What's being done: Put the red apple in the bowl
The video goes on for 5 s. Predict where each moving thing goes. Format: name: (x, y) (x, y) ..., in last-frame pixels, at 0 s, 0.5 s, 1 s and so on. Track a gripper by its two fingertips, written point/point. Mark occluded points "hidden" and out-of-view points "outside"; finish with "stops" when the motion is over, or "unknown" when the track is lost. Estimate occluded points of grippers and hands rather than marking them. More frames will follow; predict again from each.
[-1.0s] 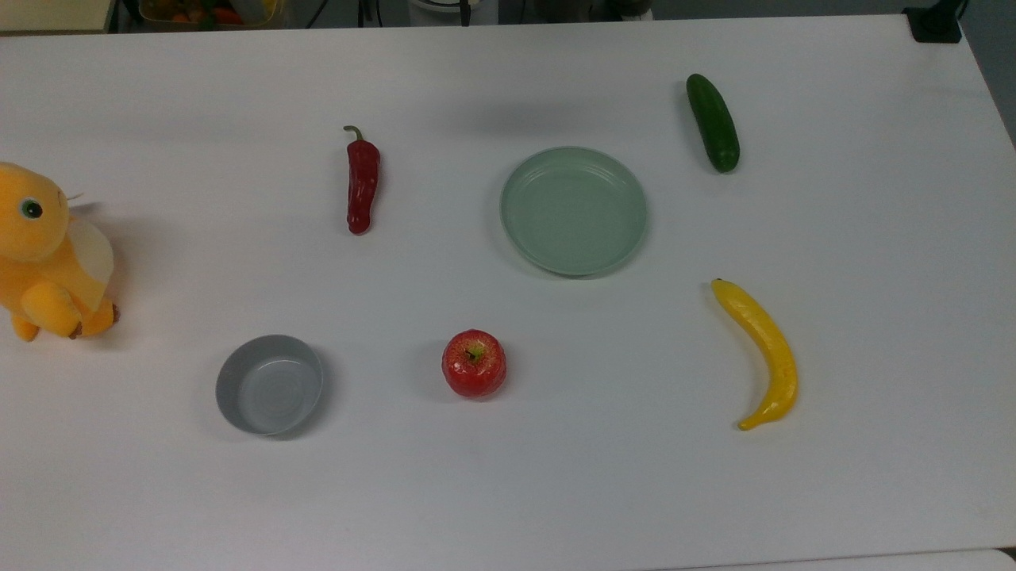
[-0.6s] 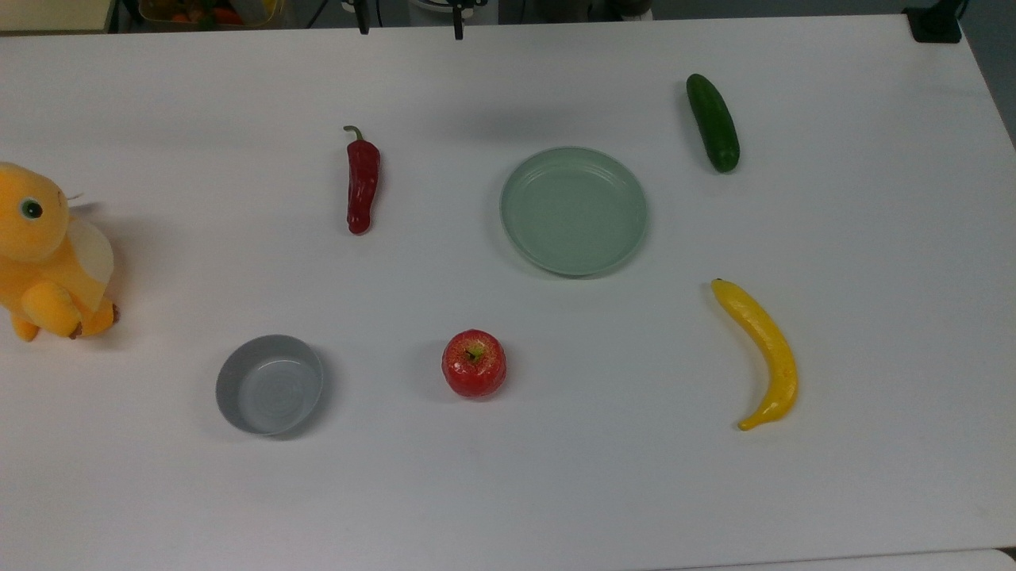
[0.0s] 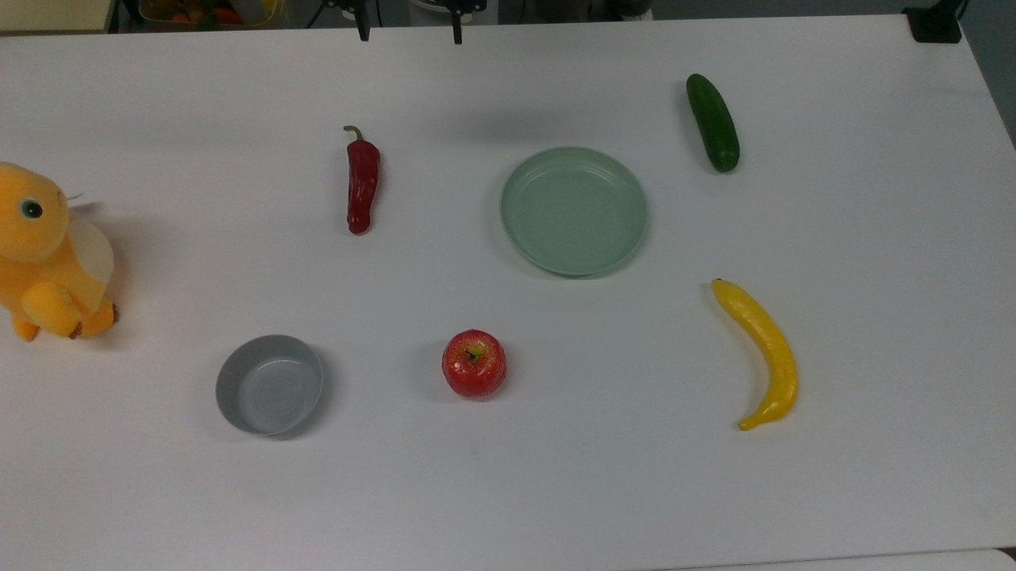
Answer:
red apple: (475, 363) (475, 363) (475, 363) (475, 363) (475, 363) (476, 366) (476, 369) (395, 352) (297, 344) (276, 349) (276, 367)
black two-finger gripper: (364, 40)/(457, 43) (372, 168)/(463, 181) (408, 286)/(493, 302) (436, 329)/(517, 345) (441, 351)/(521, 366) (443, 365)/(508, 377) (442, 369)/(508, 381) (359, 349)/(427, 366) (265, 339)/(329, 362) (244, 341)/(304, 365) (240, 337)/(312, 367)

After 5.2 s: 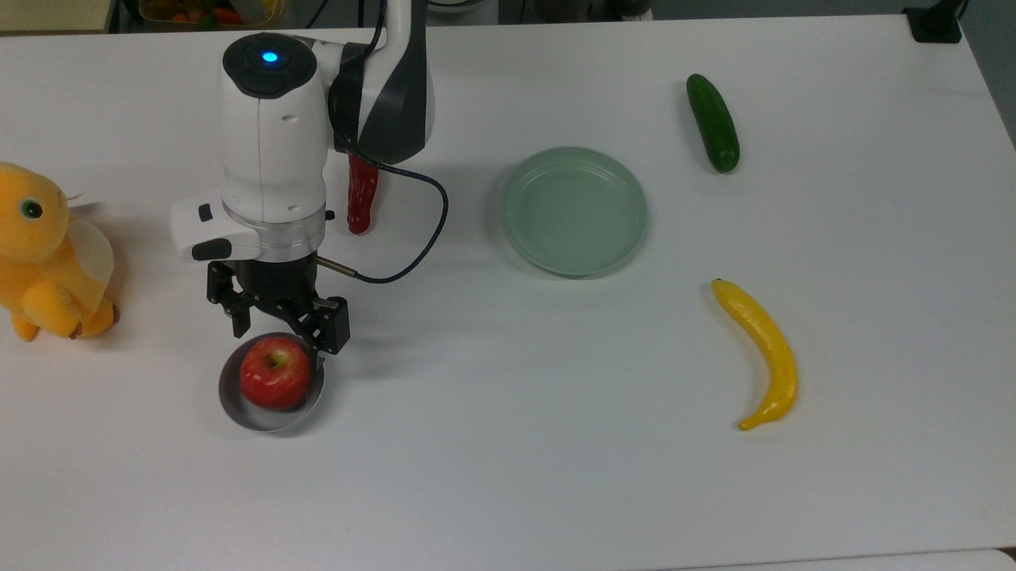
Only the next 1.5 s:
black two-finger gripper: (238, 336)/(314, 368) (227, 307)/(306, 339) (267, 185)/(355, 208) (343, 108)/(433, 122)

